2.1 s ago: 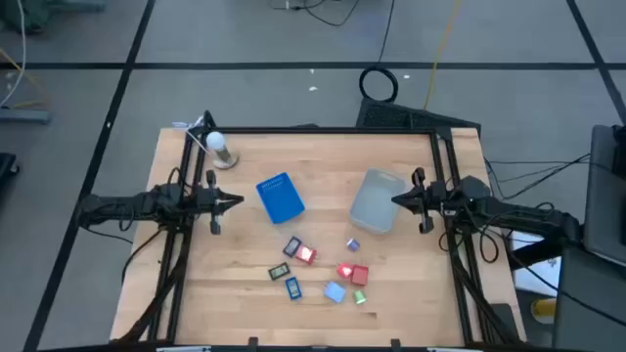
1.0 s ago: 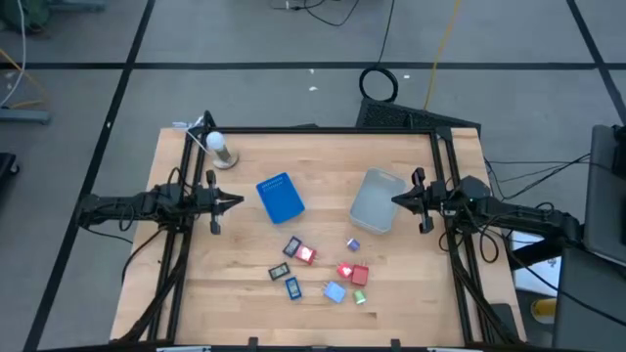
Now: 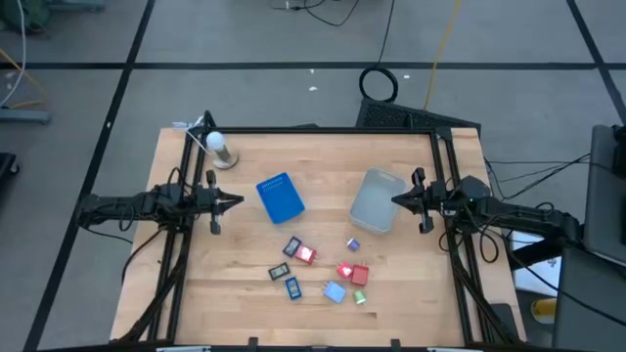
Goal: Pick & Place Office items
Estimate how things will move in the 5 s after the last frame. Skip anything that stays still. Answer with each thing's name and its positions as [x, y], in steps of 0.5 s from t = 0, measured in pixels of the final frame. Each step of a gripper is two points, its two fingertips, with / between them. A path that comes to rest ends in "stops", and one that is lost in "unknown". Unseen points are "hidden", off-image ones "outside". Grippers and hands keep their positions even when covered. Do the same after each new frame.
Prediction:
robot's left gripper: [244, 198]/[244, 199] [244, 198]/[244, 199] [235, 190]/[235, 191] [233, 176]/[233, 177] [253, 183]/[253, 183] [260, 195]/[260, 195] [261, 196]/[261, 196] [264, 204]/[264, 205] stops
robot's right gripper: [391, 201]/[391, 201] [391, 200]/[391, 200] [391, 199]/[391, 199] [392, 198]/[392, 198] [390, 200]/[390, 200] [388, 202]/[388, 202] [388, 201]/[388, 201] [384, 212]/[384, 212] [377, 224]/[377, 224] [368, 261]/[369, 250] [363, 278]/[364, 265]

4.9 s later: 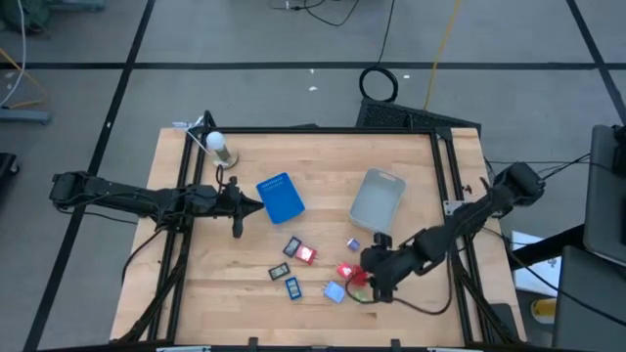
large red plug adapter: [360, 275] [360, 275] [360, 275] [360, 275] hidden hidden [364, 242] [373, 230] [383, 214] [380, 205] [379, 203]
robot's right gripper: [363, 279]/[363, 264] [360, 277]/[361, 265] [361, 280]/[363, 260] [359, 285]/[361, 264] [360, 284]/[362, 264] [360, 277]/[362, 261] [361, 262]/[359, 244] [384, 230]/[382, 213] [385, 222]/[385, 206] [376, 206]/[382, 192] [378, 208]/[384, 194]

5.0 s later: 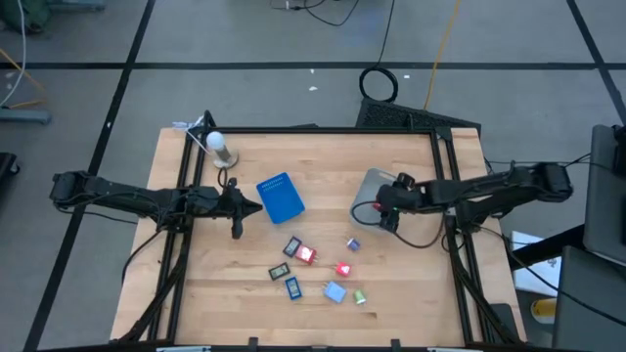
robot's left gripper: [263, 207]/[263, 208] [263, 208]/[263, 210] [263, 208]/[263, 210] [263, 207]/[263, 209] [264, 205]/[264, 207] [266, 201]/[266, 203] [261, 220]/[261, 221] [285, 247]/[285, 248] [295, 241]/[291, 253] [297, 239]/[288, 258] [297, 235]/[288, 253]
robot's right gripper: [378, 208]/[384, 194] [380, 211]/[385, 197] [376, 208]/[384, 188] [385, 189]/[389, 179] [396, 187]/[396, 186] [394, 191]/[394, 191] [393, 194]/[393, 194] [393, 193]/[393, 193] [390, 198]/[390, 198] stops

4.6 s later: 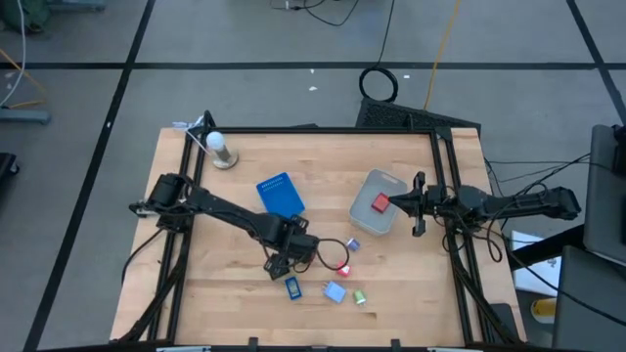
robot's left gripper: [297, 239]/[287, 257] [297, 235]/[288, 253] [295, 234]/[285, 253] [294, 236]/[286, 252] [287, 246]/[283, 253] [291, 250]/[289, 253] [282, 226]/[281, 230] [262, 215]/[262, 219] [259, 205]/[260, 209] [257, 187]/[259, 189] [280, 199]/[282, 202]

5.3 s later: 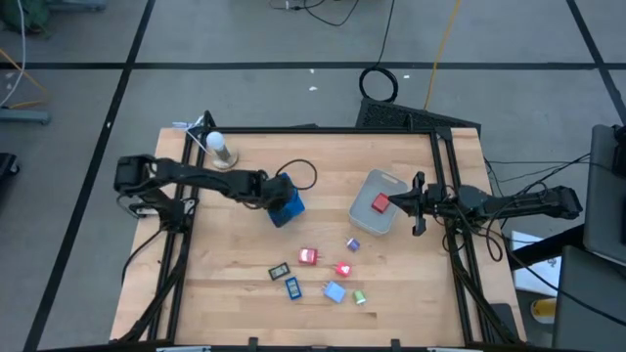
robot's left gripper: [282, 200]/[284, 203] [283, 199]/[287, 206] [277, 192]/[279, 202] [258, 190]/[258, 191] [253, 197]/[253, 197] [252, 203]/[252, 203] [253, 204]/[253, 204] [252, 203]/[253, 203] [252, 204]/[252, 205] stops
robot's right gripper: [389, 199]/[389, 199] [389, 199]/[389, 199] [388, 199]/[388, 199] [388, 199]/[388, 199] [387, 201]/[387, 201] [387, 201]/[387, 201] [386, 201]/[386, 201] [380, 211]/[380, 211] [363, 234]/[363, 234] [356, 241]/[355, 232] [354, 258]/[347, 245]

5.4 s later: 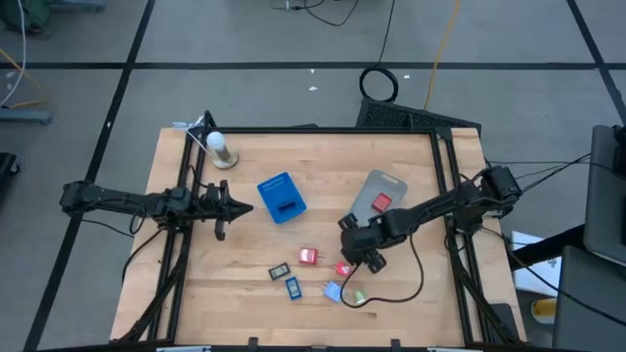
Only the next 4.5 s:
small purple plug adapter: hidden hidden hidden hidden hidden hidden hidden hidden [389, 211] [389, 198]
robot's right gripper: [354, 252]/[346, 240] [355, 253]/[347, 241] [354, 251]/[348, 242] [360, 249]/[354, 235] [360, 246]/[356, 231] [359, 249]/[355, 238] [357, 250]/[353, 240] [376, 234]/[373, 223] [391, 215]/[391, 204] [391, 208]/[392, 198]

